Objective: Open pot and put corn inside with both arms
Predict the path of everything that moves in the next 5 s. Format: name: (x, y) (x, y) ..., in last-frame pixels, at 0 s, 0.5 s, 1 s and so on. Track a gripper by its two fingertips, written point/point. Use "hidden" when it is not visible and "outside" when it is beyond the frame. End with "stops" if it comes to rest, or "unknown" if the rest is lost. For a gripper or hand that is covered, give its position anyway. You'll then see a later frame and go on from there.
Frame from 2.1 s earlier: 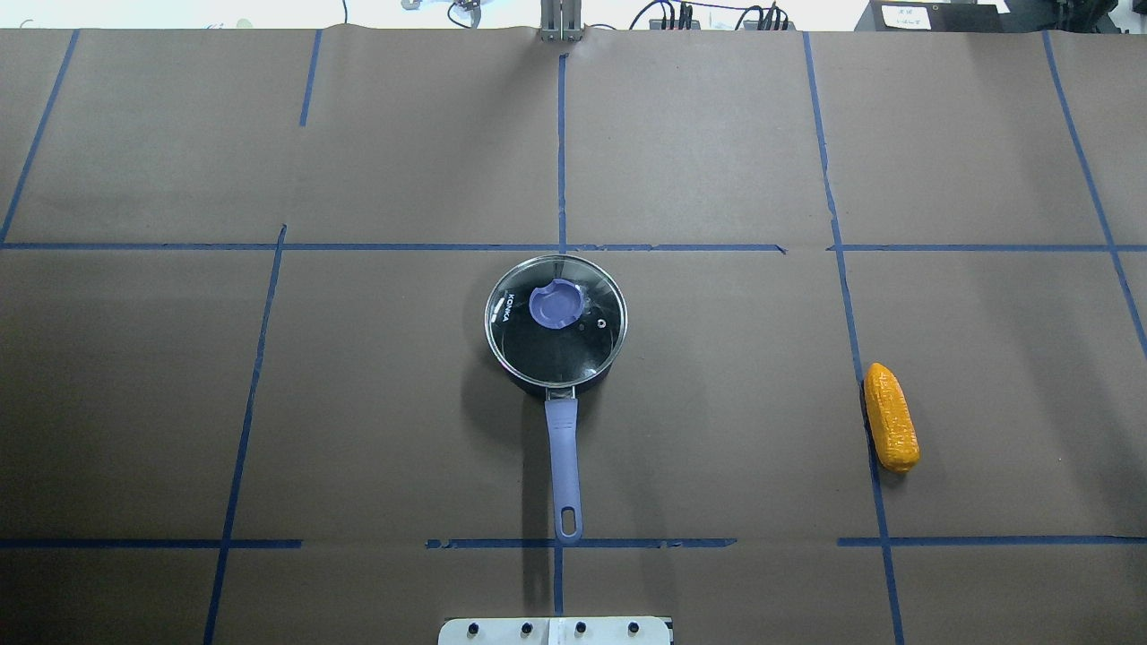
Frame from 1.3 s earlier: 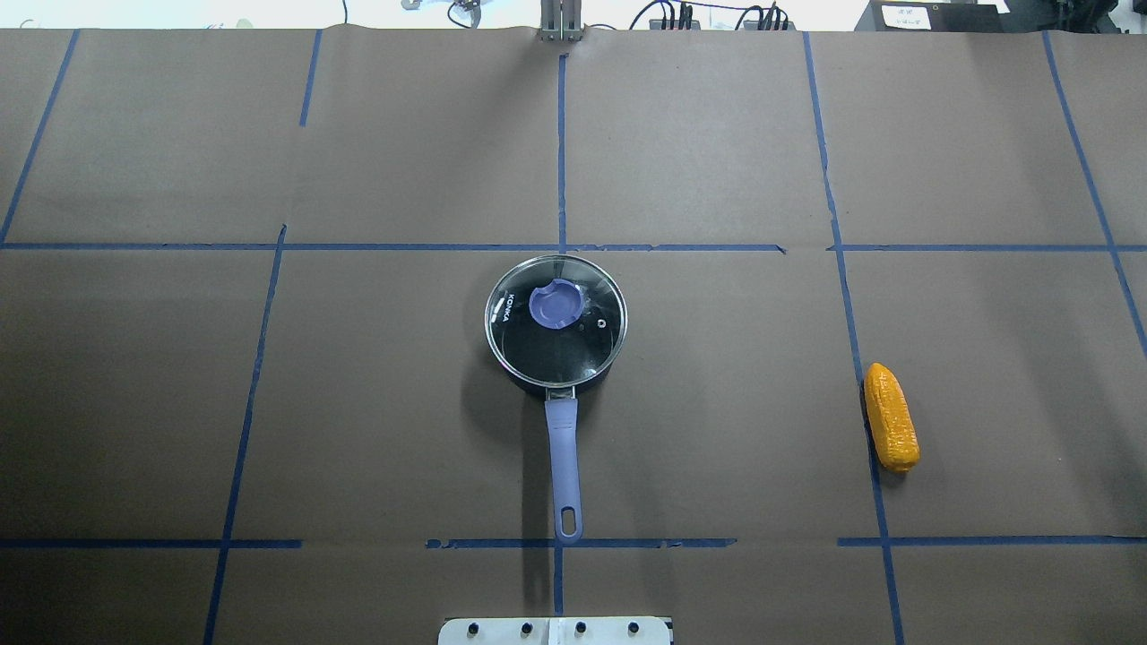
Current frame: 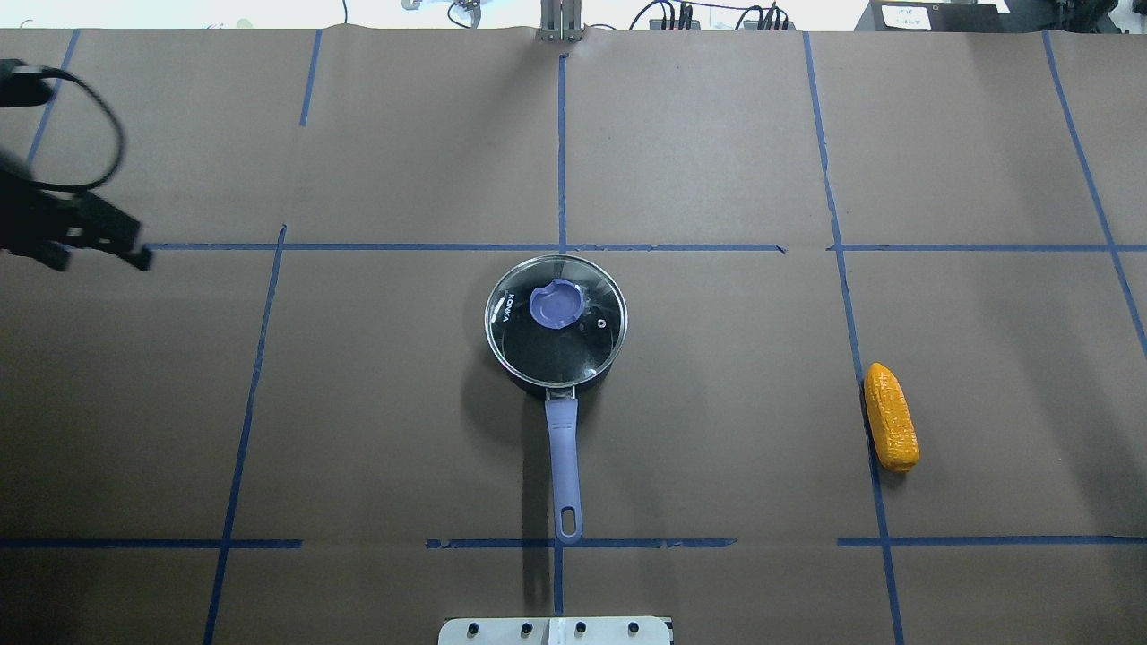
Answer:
glass lid with purple knob: (556, 319) (556, 319) (556, 319) (556, 319) (556, 319) (556, 319) (556, 319) (559, 318) (547, 307) (468, 310) (370, 332)
robot's left gripper: (69, 264)/(147, 264) (316, 305)/(399, 312) (424, 277)/(504, 284) (489, 266)/(565, 269) (504, 281)/(578, 285) (512, 299)/(585, 303) (516, 303)/(588, 307) (527, 305)/(581, 308) (529, 290)/(583, 292) (428, 287)/(484, 291) (330, 317)/(383, 324)
robot's right gripper: outside outside outside outside outside outside outside outside outside (1142, 305)/outside (1098, 300)/outside

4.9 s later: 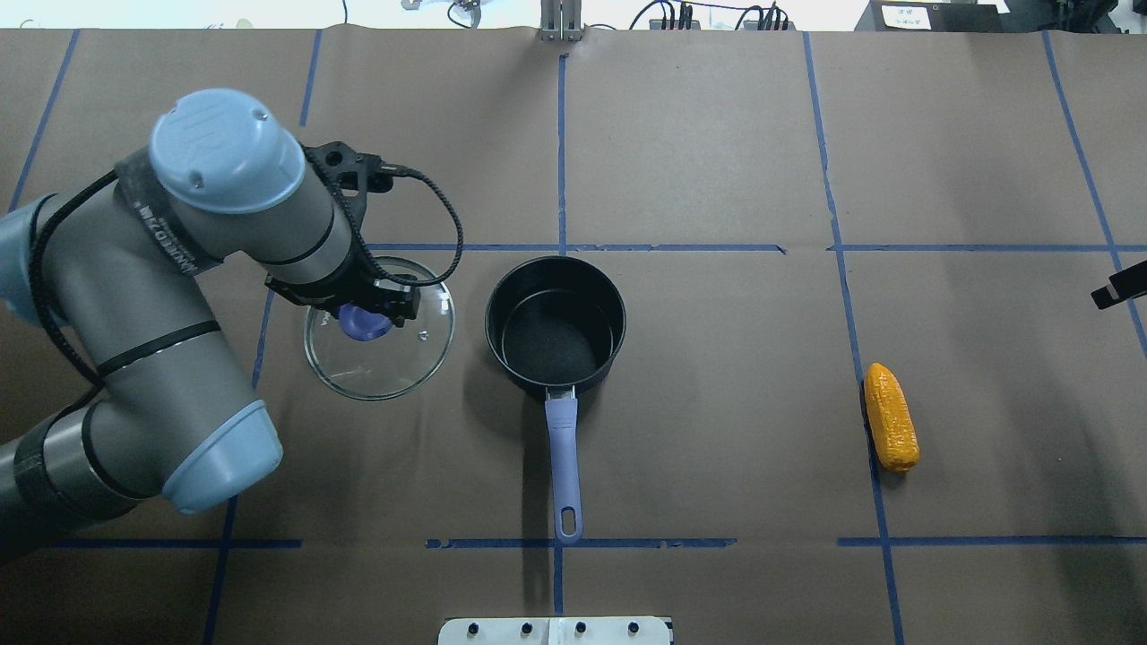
glass lid with purple knob: (378, 328) (342, 346) (348, 348) (350, 353) stops
yellow corn cob: (891, 417) (891, 417) (891, 417) (891, 417) (891, 417) (891, 417) (891, 417) (894, 417) (855, 402) (708, 336) (588, 312)
robot's left gripper: (344, 312)/(397, 319) (308, 331)/(359, 337) (315, 332)/(363, 338) (313, 340)/(371, 345) (295, 323)/(366, 326) (278, 322)/(351, 323) (278, 322)/(351, 321) (277, 321)/(351, 320) (255, 314)/(330, 313) (234, 315)/(311, 314) (234, 316)/(311, 315)
robot's right gripper: (1100, 300)/outside (1095, 299)/outside (1095, 300)/outside (1079, 305)/(1137, 293) (974, 327)/(1038, 326) (887, 381)/(952, 386) (868, 412)/(932, 418) (872, 418)/(912, 421) (846, 406)/(873, 408) (685, 336)/(715, 343) (567, 304)/(596, 314)

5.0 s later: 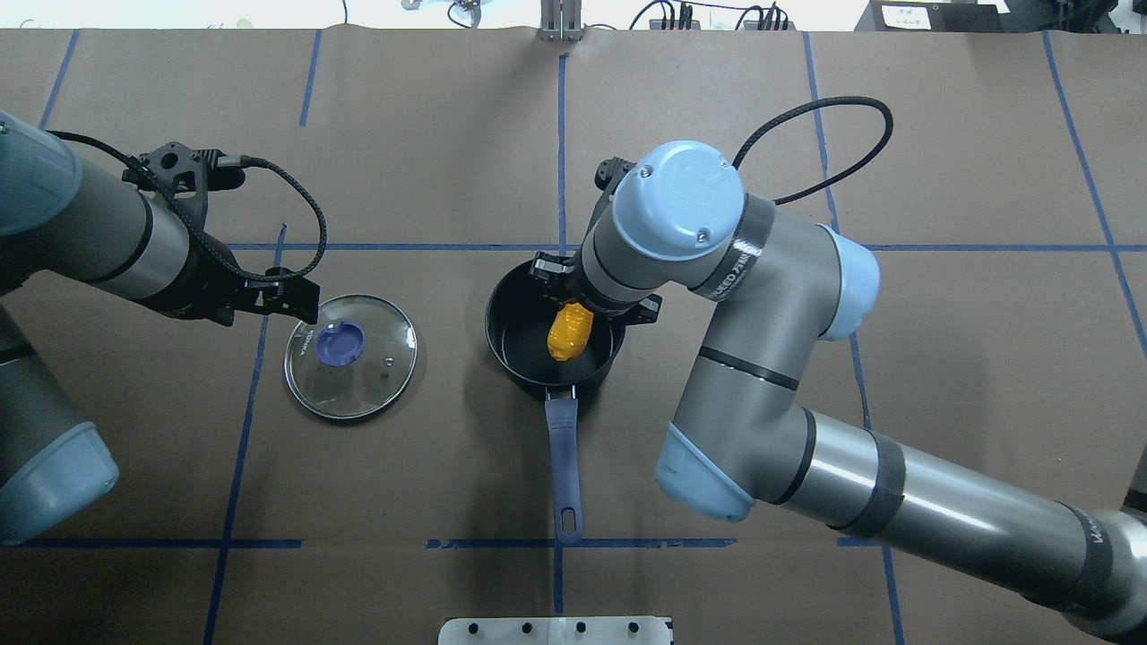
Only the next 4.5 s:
yellow corn cob: (577, 310) (564, 324) (546, 314) (535, 327) stops
robot's left gripper: (234, 317)/(311, 315) (235, 317)/(312, 316) (224, 320)/(302, 320) (81, 303)/(160, 317) outside outside outside outside stops
robot's right gripper: (564, 306)/(593, 316) (553, 319)/(582, 328) (551, 301)/(615, 323) (750, 258)/(820, 279) (1022, 235)/(1095, 238) outside outside stops

